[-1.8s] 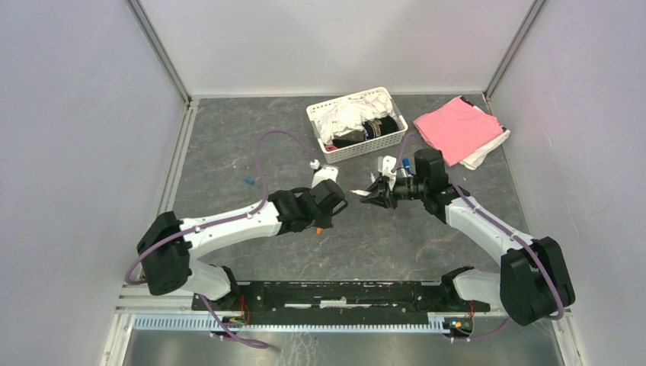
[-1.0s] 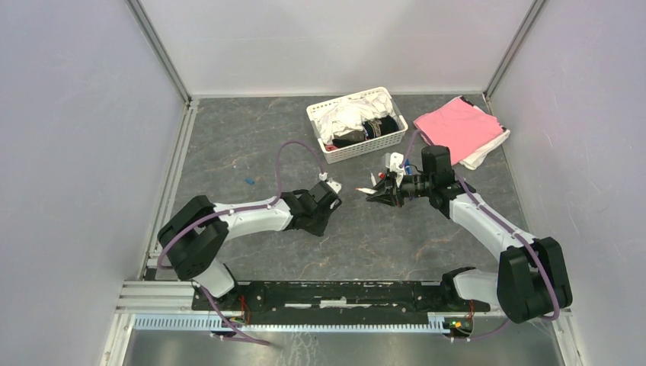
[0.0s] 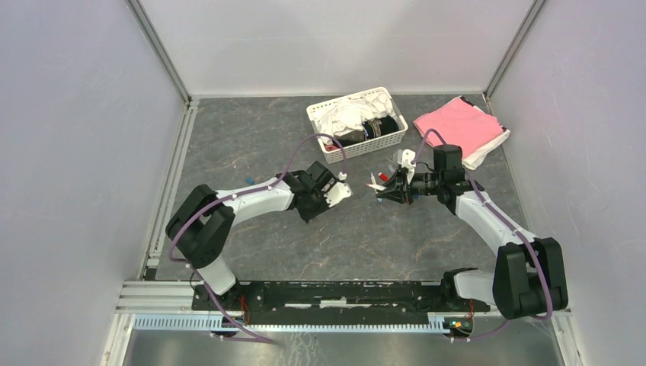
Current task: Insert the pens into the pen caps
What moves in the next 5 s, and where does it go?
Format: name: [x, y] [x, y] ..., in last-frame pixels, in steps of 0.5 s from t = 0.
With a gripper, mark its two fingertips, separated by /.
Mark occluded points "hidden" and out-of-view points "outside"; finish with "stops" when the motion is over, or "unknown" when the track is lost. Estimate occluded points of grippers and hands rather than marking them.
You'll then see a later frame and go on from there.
robot's left gripper: [312, 215]/[313, 217] [316, 197]/[319, 202] [309, 181]/[324, 191] [299, 198]/[317, 192] [306, 208]/[314, 197] [301, 216]/[306, 205] [307, 208]/[310, 199] [305, 201]/[306, 199] [291, 198]/[298, 193] [293, 207]/[303, 198] [303, 207]/[307, 200]

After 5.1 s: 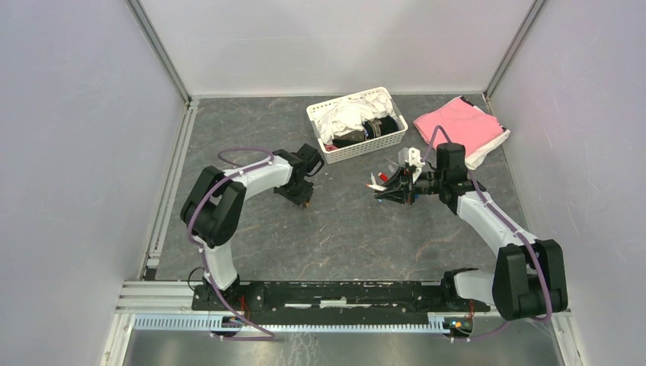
orange pen cap: [307, 203] [305, 202] [304, 201] hidden hidden hidden hidden [313, 182] [312, 185] [314, 190] [316, 198]
white pen with orange tip: [384, 189] [378, 194] [372, 200] [366, 207] [362, 210] [359, 217] [357, 219] [354, 220] [351, 221] [347, 218] [345, 214]
robot's left gripper: [304, 206]/[306, 202] [304, 202]/[305, 201] [307, 197]/[308, 196] [315, 191]/[316, 191] [317, 189]/[318, 188] [313, 194]/[314, 193] [314, 189]/[315, 189] [315, 186]/[316, 185] [314, 190]/[315, 189] [318, 194]/[319, 194] [320, 201]/[321, 200]
robot's right gripper: [375, 195]/[375, 191] [374, 195]/[374, 192] [361, 209]/[361, 206] [358, 214]/[358, 210] [355, 216]/[355, 212] [352, 224]/[352, 221] [348, 225]/[348, 222] [346, 227]/[346, 224] [341, 231]/[341, 228] [338, 223]/[339, 221] [335, 222]/[336, 219]

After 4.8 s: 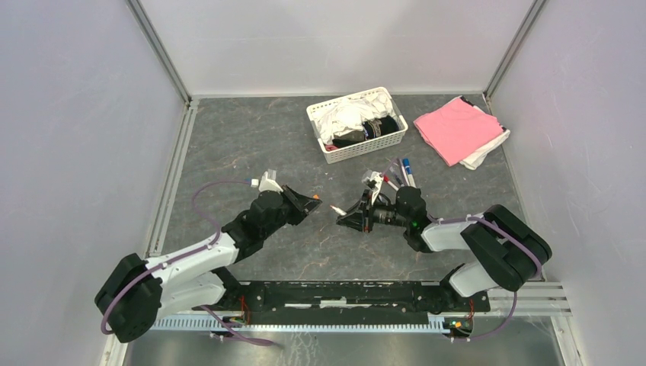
orange pen cap: [315, 197] [317, 199] [320, 200] [320, 200] [322, 200] [322, 200] [320, 200] [320, 200] [321, 201] [324, 202] [328, 200]
robot's left gripper: [319, 202]/[319, 201] [323, 201]/[324, 200] [324, 203]/[325, 203] [325, 204]/[325, 203] [326, 204]/[327, 203] [327, 205]/[328, 204] [322, 203]/[322, 202] [324, 204]/[325, 203] [325, 204]/[326, 203] [328, 207]/[329, 206] [333, 204]/[334, 204]

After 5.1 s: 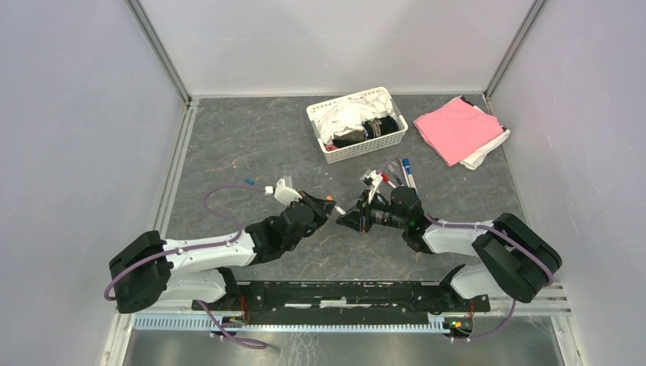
orange pen cap: [329, 199] [328, 199] [330, 195] [332, 201] [334, 204] [335, 201] [337, 198] [340, 197] [342, 197] [343, 200] [343, 202]
robot's left gripper: [334, 204]/[335, 203] [333, 203]/[334, 203] [335, 200]/[336, 200] [337, 207]/[338, 206] [337, 211]/[339, 211] [334, 222]/[350, 220] [327, 223]/[352, 228] [321, 211]/[342, 224] [314, 210]/[336, 224] [311, 194]/[331, 203] [313, 192]/[328, 200]

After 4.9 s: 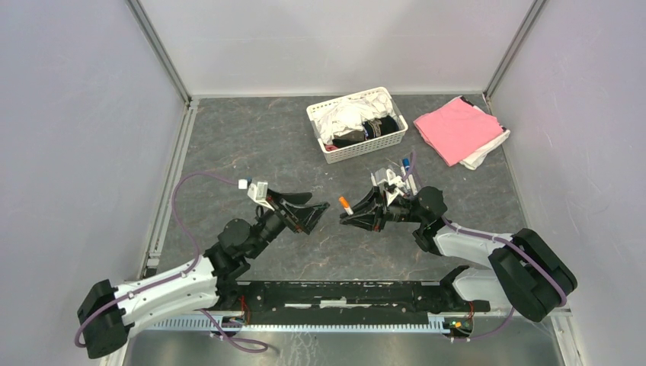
robot's left gripper: [312, 193]/[327, 202] [315, 188]/[325, 196] [328, 193]/[334, 201] [341, 196]/[344, 206] [346, 199]/[347, 204] [349, 200]/[349, 200] [353, 199]/[354, 199] [349, 199]/[350, 199] [346, 198]/[346, 198] [345, 202]/[345, 202] [334, 203]/[335, 203]

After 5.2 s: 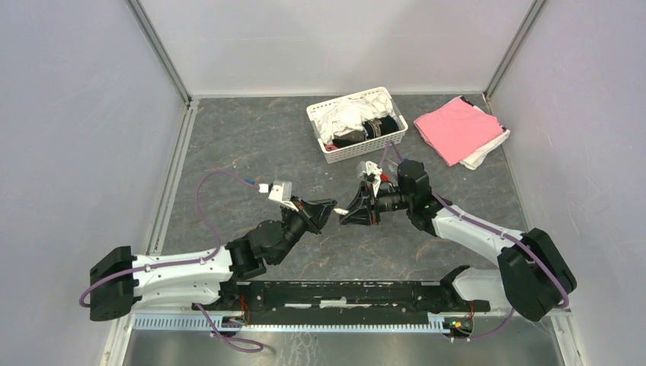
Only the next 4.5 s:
robot's left gripper: [335, 201]/[335, 201] [338, 197]/[338, 197] [342, 194]/[343, 194] [348, 196]/[348, 196] [350, 203]/[350, 203] [354, 202]/[355, 202] [355, 206]/[355, 206] [336, 188]/[336, 188] [317, 180]/[317, 180] [333, 182]/[333, 182]

